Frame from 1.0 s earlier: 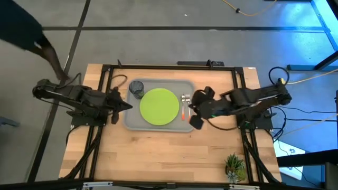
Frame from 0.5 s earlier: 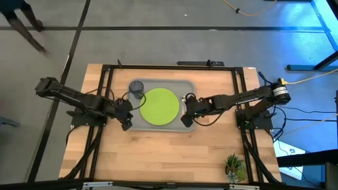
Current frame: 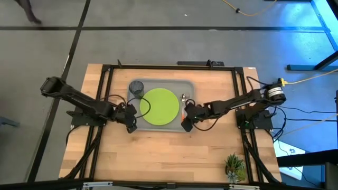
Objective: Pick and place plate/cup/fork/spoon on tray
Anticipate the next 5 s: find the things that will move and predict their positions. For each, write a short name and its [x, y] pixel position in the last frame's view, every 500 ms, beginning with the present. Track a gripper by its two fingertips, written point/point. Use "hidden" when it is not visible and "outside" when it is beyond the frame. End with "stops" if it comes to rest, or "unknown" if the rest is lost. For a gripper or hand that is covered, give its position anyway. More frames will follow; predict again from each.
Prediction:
gray tray: [160, 105] [161, 107] [163, 109] [164, 110] stops
green plate: [160, 107] [161, 108] [162, 110] [163, 112] stops
dark translucent cup: [137, 89] [138, 91] [139, 93] [140, 95] stops
orange-handled spoon: [183, 107] [184, 108] [185, 110] [187, 112] stops
orange-handled fork: [189, 108] [190, 110] [192, 112] [193, 113] stops
robot's left gripper: [135, 118]/[135, 118] [136, 125]/[136, 125] [138, 131]/[138, 131] [138, 136]/[138, 136] [143, 133]/[143, 133] [133, 112]/[133, 112] [118, 100]/[118, 100] [116, 99]/[116, 99] [124, 106]/[124, 106] [126, 110]/[126, 110] [130, 114]/[130, 114]
robot's right gripper: [184, 119]/[184, 119] [186, 127]/[186, 127] [190, 133]/[190, 133] [193, 136]/[193, 136] [191, 126]/[191, 126] [202, 108]/[202, 108] [213, 104]/[213, 104] [217, 102]/[217, 102] [217, 105]/[217, 104] [215, 110]/[215, 110] [213, 115]/[213, 115]

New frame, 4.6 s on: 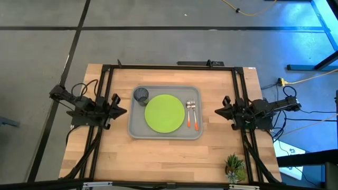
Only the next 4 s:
robot's left gripper: [126, 111]/[126, 111] [130, 115]/[130, 115] stops

